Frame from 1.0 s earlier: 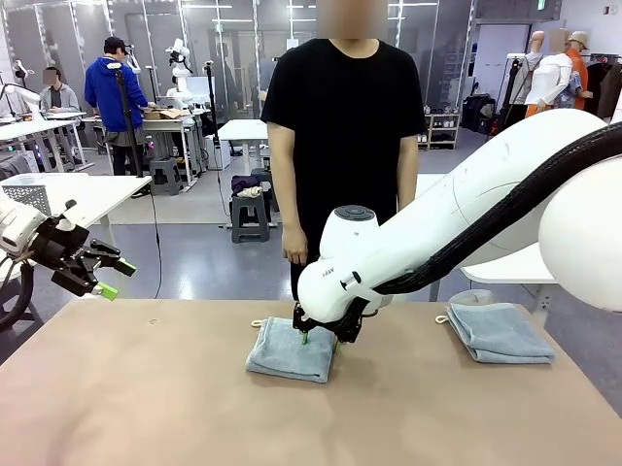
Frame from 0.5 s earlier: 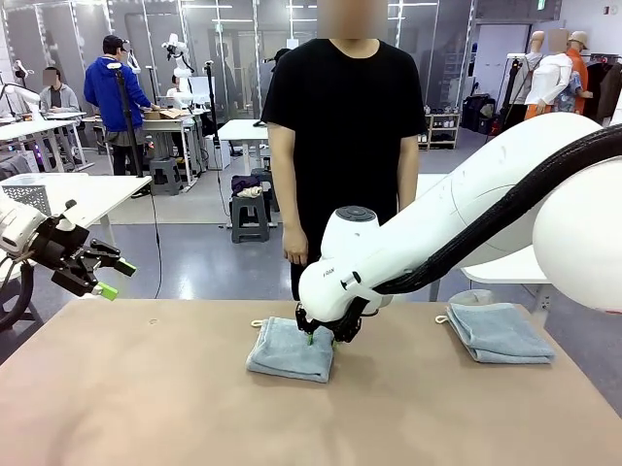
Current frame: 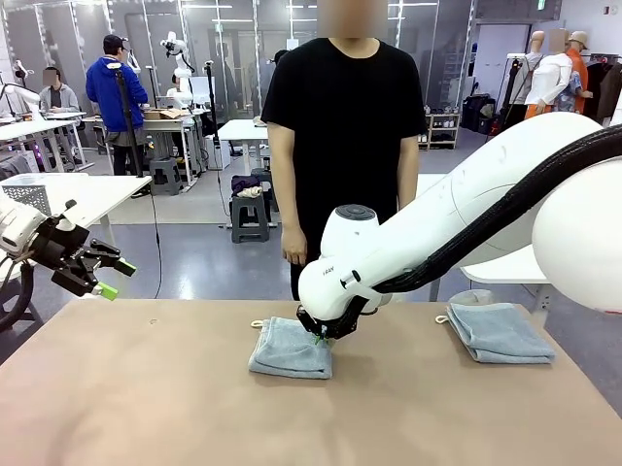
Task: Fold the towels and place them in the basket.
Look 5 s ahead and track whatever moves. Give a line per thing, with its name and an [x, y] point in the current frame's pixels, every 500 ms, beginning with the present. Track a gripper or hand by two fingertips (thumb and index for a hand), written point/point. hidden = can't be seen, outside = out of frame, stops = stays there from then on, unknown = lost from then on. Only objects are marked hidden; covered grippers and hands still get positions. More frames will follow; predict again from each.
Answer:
light blue folded towel: [292, 349] [292, 349] [337, 341] [382, 334] [437, 304] [487, 282] [491, 286] [491, 291] [491, 296] [492, 301] [499, 307]
hand on the left: [304, 259]/[301, 265] [305, 259]/[302, 265] [307, 260]/[304, 266] [309, 260]/[307, 267] [313, 261]/[311, 268] [320, 261]/[318, 268] [329, 261]/[327, 269] [312, 265]/[310, 273] [295, 270]/[294, 277] [278, 274]/[277, 282] [268, 278]/[266, 285]
hand on the right: outside outside outside outside [399, 258]/[403, 264] [404, 259]/[407, 265] [412, 259]/[415, 266] [397, 260]/[399, 267] [381, 261]/[384, 267] [365, 262]/[368, 268] [360, 262]/[363, 269]
robot's right gripper: [322, 344]/[318, 343] [322, 344]/[319, 343] [322, 341]/[319, 340] [377, 313]/[373, 312] [444, 277]/[440, 277] [488, 259]/[485, 258] [494, 261]/[490, 260] [487, 265]/[484, 264] [494, 268]/[490, 267] [498, 283]/[495, 282] [516, 297]/[502, 290]

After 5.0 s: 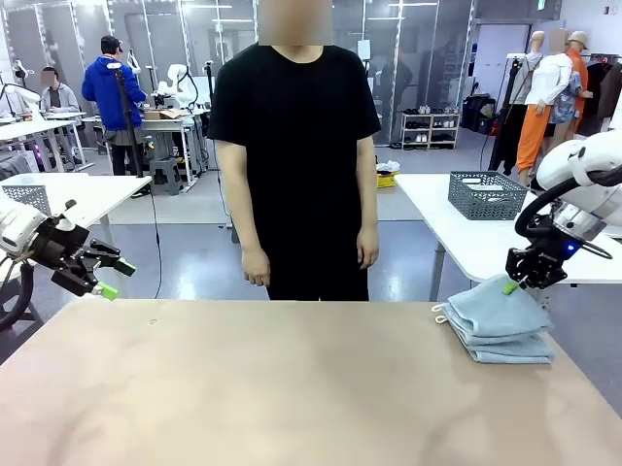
light blue folded towel: [499, 307] [499, 320] [499, 320] [499, 320] [499, 320] [499, 320] [499, 320] [491, 317] [488, 248] [476, 183] [485, 188]
light blue folded towel: [500, 334] [500, 334] [500, 334] [500, 334] [500, 334] [500, 334] [500, 334] [494, 334] [487, 255] [475, 189] [484, 194]
hand on the left: [268, 278]/[266, 285] [272, 282]/[270, 290] [290, 284]/[288, 292] [308, 285]/[305, 293] [331, 288]/[328, 297] [331, 287]/[328, 296] [343, 285]/[340, 295] [324, 273]/[320, 282] [320, 295]/[314, 304] [364, 294]/[353, 302] [403, 262]/[392, 272]
hand on the right: [360, 262]/[363, 269] [364, 262]/[368, 269] [383, 271]/[387, 278] [401, 281]/[405, 287] [418, 288]/[421, 295] [426, 293]/[430, 301] [498, 274]/[507, 285] [502, 321]/[535, 327] [488, 228]/[501, 227] [472, 167]/[472, 171] [479, 177]/[484, 181]
robot's right gripper: [516, 297]/[502, 290] [542, 291]/[513, 280] [595, 239]/[549, 230] outside/[570, 194] stops

